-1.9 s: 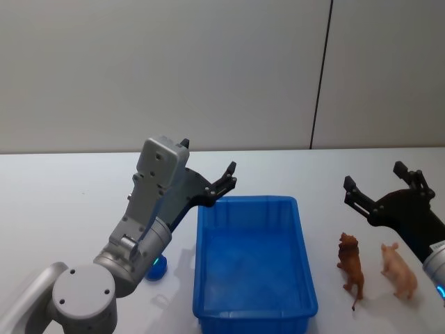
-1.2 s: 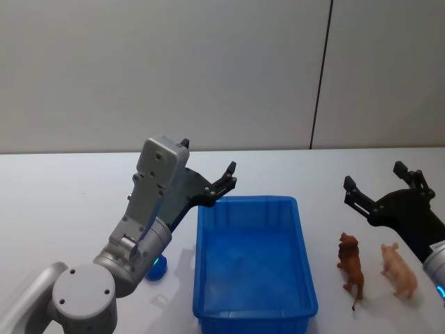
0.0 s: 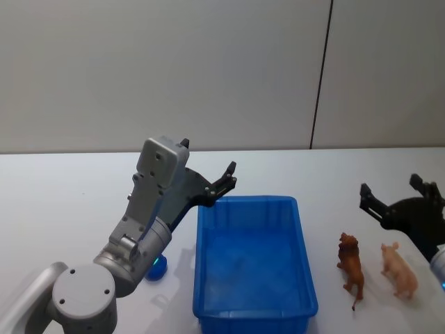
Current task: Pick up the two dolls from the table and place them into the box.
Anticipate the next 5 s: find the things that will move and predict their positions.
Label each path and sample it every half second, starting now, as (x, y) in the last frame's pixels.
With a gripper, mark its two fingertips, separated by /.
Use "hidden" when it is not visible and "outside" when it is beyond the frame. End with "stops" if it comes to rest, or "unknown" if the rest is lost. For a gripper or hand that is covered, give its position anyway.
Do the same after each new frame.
pink toy pig: (399, 271) (399, 271) (399, 271) (399, 269) (397, 258) (395, 248) (382, 230) (345, 208) (278, 226) (225, 264) (225, 264)
robot's right gripper: (363, 190)/(410, 180) (382, 222)/(429, 215) (391, 254)/(437, 246) (387, 278)/(430, 269) (389, 286)/(414, 279) (388, 275)/(404, 269) (379, 245)/(395, 238) (342, 225)/(357, 215) (282, 223)/(298, 209) (253, 229)/(282, 201) (270, 223)/(306, 197)

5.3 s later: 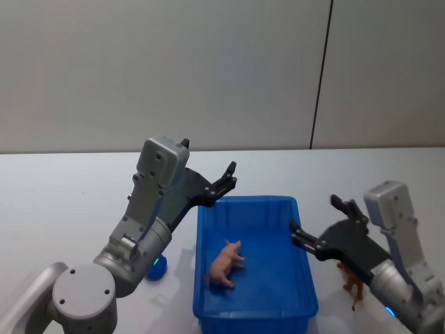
brown toy lion: (350, 264) (350, 264) (350, 264) (350, 264) (351, 257) (351, 239) (329, 213) (282, 209) (249, 227) (253, 235) (258, 244)
robot's right gripper: (293, 225)/(332, 202) (327, 245)/(370, 227) (338, 271)/(380, 256) (337, 285)/(372, 274) (343, 285)/(358, 280) (346, 267)/(357, 263) (328, 235)/(338, 230) (283, 225)/(294, 217) (252, 228)/(277, 208) (268, 222)/(305, 198) (302, 224)/(344, 204)

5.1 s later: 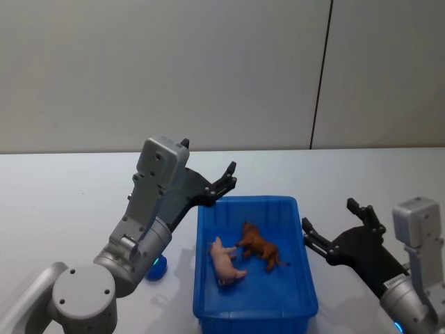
round blue toy: (153, 264) (153, 264) (153, 264) (153, 264) (153, 264) (152, 264) (151, 263) (150, 263) (157, 245) (165, 222) (179, 209)
robot's left gripper: (187, 141)/(231, 163) (174, 150)/(218, 171) (148, 168)/(191, 185) (136, 195)/(177, 209) (131, 220)/(171, 232) (130, 235)/(169, 246) (131, 242)/(169, 252) (139, 245)/(162, 252) (144, 249)/(157, 252) (152, 223)/(162, 226) (177, 182)/(184, 185)
robot's right gripper: (305, 224)/(348, 205) (314, 226)/(358, 207) (317, 226)/(361, 208) stops

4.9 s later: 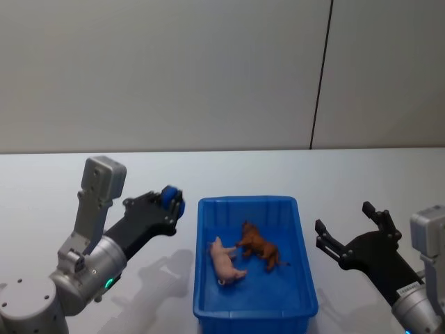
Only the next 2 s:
round blue toy: (171, 203) (212, 231) (252, 259) (256, 265) (259, 271)
robot's left gripper: (172, 187)/(180, 190) (208, 167)/(214, 170) (239, 159)/(258, 174) (245, 154)/(277, 181) (248, 154)/(281, 182)

